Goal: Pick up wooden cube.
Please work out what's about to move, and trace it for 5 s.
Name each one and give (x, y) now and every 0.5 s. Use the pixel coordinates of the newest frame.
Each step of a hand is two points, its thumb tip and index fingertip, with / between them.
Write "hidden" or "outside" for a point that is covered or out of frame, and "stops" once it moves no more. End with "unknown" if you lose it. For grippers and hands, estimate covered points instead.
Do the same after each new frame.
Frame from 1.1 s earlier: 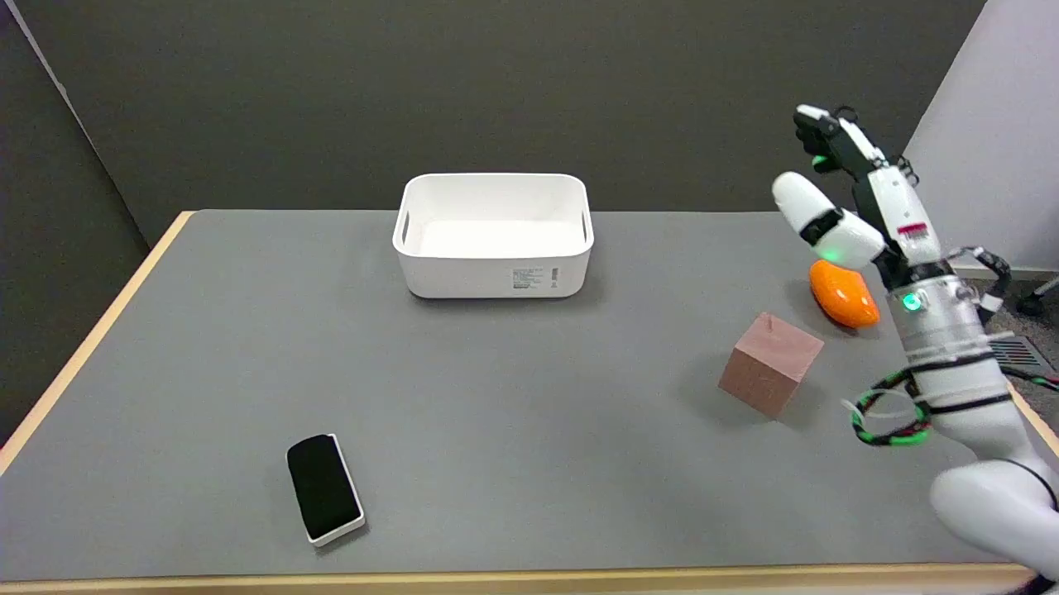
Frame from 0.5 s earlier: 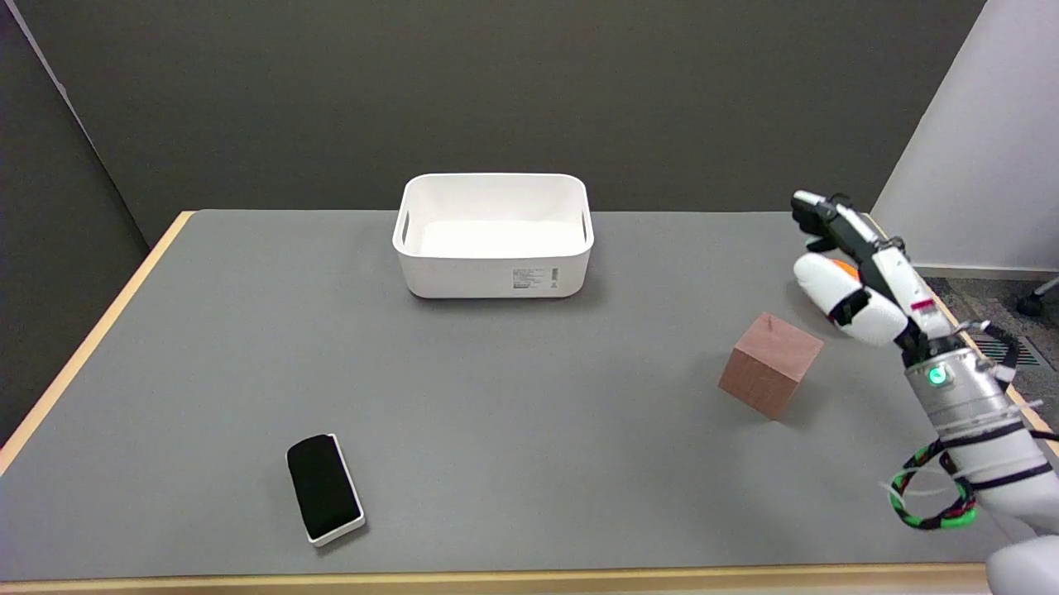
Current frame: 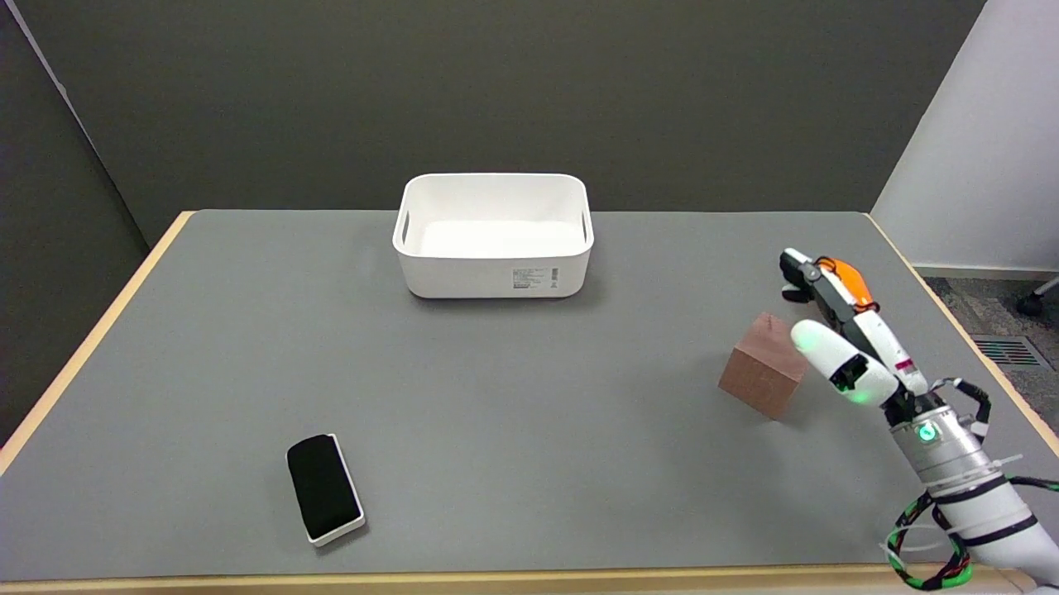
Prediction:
brown wooden cube: (771, 365) (771, 365) (771, 365) (771, 365) (771, 365) (767, 366) (757, 368) (753, 369) (752, 369) (753, 359) (759, 334)
white robot hand: (798, 329)/(784, 294) (805, 330)/(796, 295) (813, 330)/(807, 297) (819, 329)/(815, 295) (816, 328)/(808, 292) (796, 340)/(790, 298) (773, 361)/(774, 307) (762, 371)/(769, 309) (755, 378)/(766, 309) (752, 371)/(766, 302) (754, 343)/(771, 285)

